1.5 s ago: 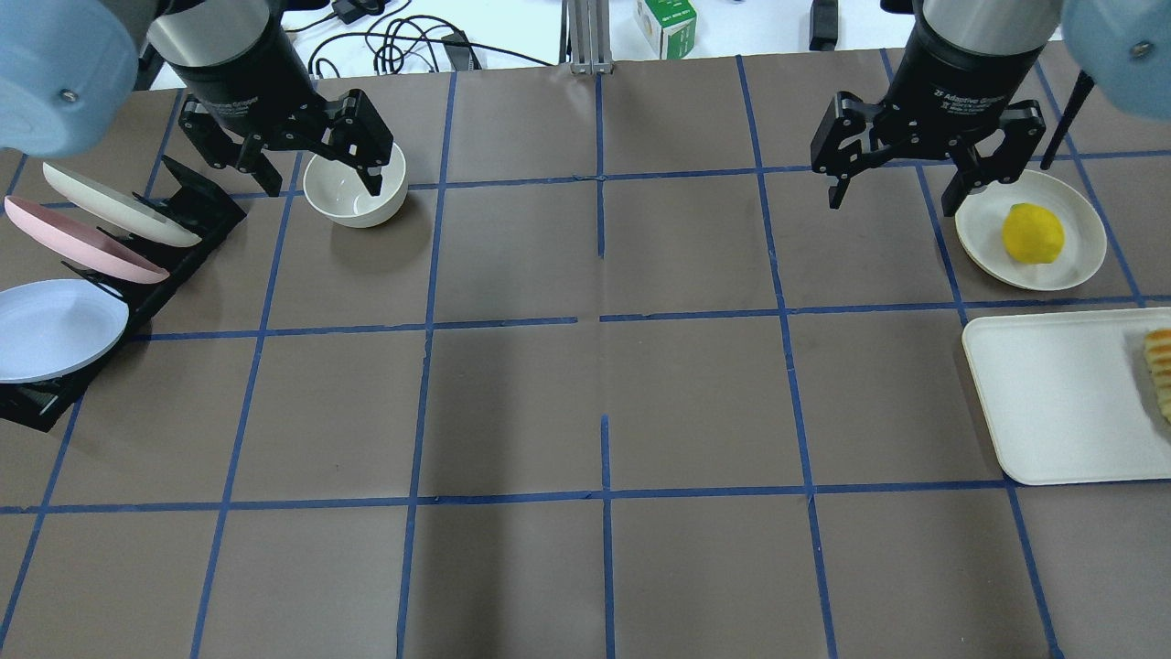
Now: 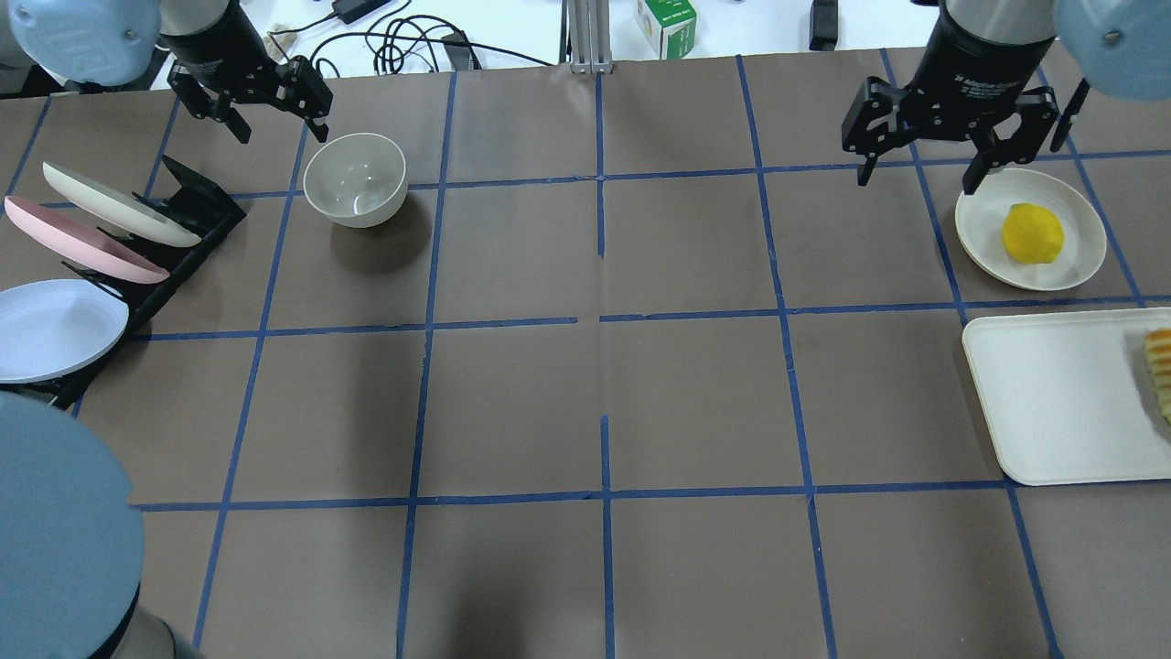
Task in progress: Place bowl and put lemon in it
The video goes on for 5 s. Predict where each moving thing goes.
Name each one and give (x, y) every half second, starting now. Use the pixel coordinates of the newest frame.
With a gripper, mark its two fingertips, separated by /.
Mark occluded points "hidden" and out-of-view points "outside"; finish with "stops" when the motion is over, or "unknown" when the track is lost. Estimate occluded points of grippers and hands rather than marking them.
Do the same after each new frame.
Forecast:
white bowl: (355, 179) (355, 179) (355, 179) (357, 179) (359, 179) (365, 179) (443, 169) (529, 205) (606, 264) (604, 271) (603, 278)
yellow lemon: (1032, 232) (1032, 232) (1032, 232) (1032, 232) (1032, 232) (1032, 232) (1041, 231) (1020, 216) (982, 196) (904, 200) (825, 204)
robot's left gripper: (253, 139)/(323, 137) (280, 156)/(340, 155) (283, 183)/(338, 180) (310, 195)/(344, 191) (326, 195)/(326, 195) (328, 193)/(328, 193) (381, 186)/(381, 186) (535, 220)/(535, 220) (557, 284)/(557, 284) (559, 299)/(559, 299) (552, 295)/(559, 294)
robot's right gripper: (868, 179)/(964, 187) (959, 159)/(1049, 163) (987, 177)/(1065, 177) (1014, 198)/(1083, 191) (1006, 213)/(1068, 203) (1002, 224)/(1060, 212) (1015, 229)/(1053, 221) (1022, 209)/(1064, 202) (955, 187)/(1002, 183) (880, 182)/(929, 181) (797, 188)/(846, 192)

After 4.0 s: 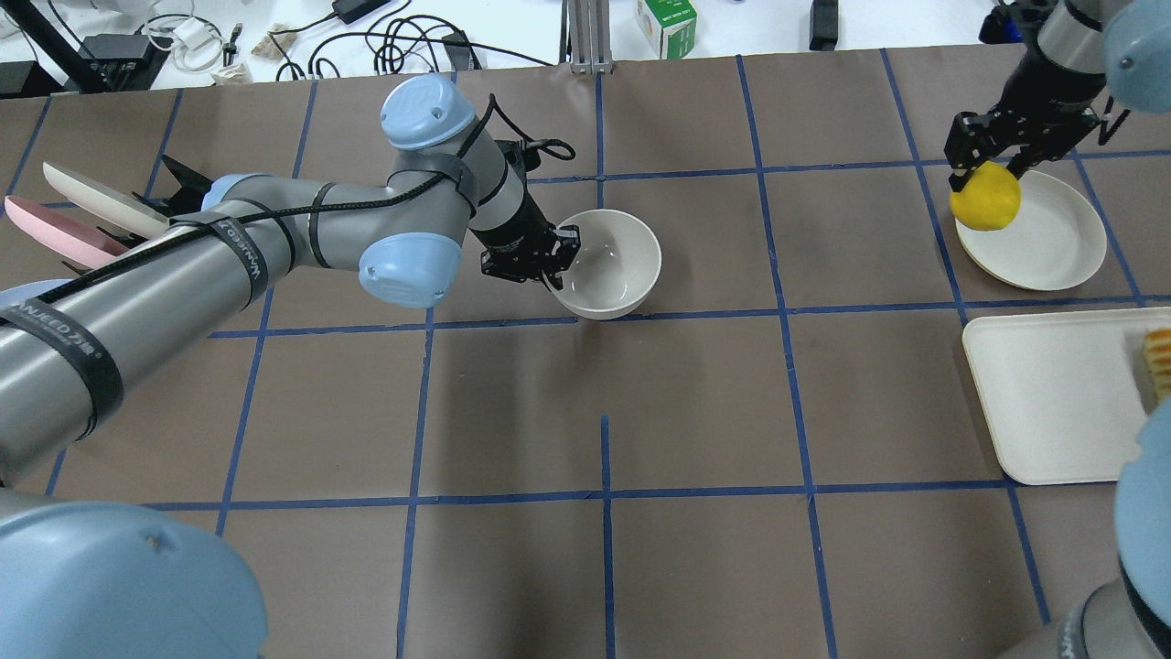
yellow lemon: (984, 196) (906, 200) (827, 204) (751, 211) (679, 229) (628, 248) (616, 269) (606, 288) stops
robot's left gripper: (556, 283)/(556, 283) (559, 299)/(559, 299) (553, 295)/(559, 294) (516, 268)/(568, 255) (426, 230)/(502, 224) (306, 204)/(393, 200) (281, 199)/(372, 197) stops
robot's right gripper: (957, 187)/(1004, 183) (883, 182)/(932, 181) (799, 188)/(848, 191) (737, 197)/(785, 202) (658, 216)/(704, 217) (597, 246)/(640, 244) (588, 271)/(629, 269) (588, 282)/(628, 280) (583, 279)/(633, 278) (604, 246)/(675, 247) (715, 189)/(795, 201)

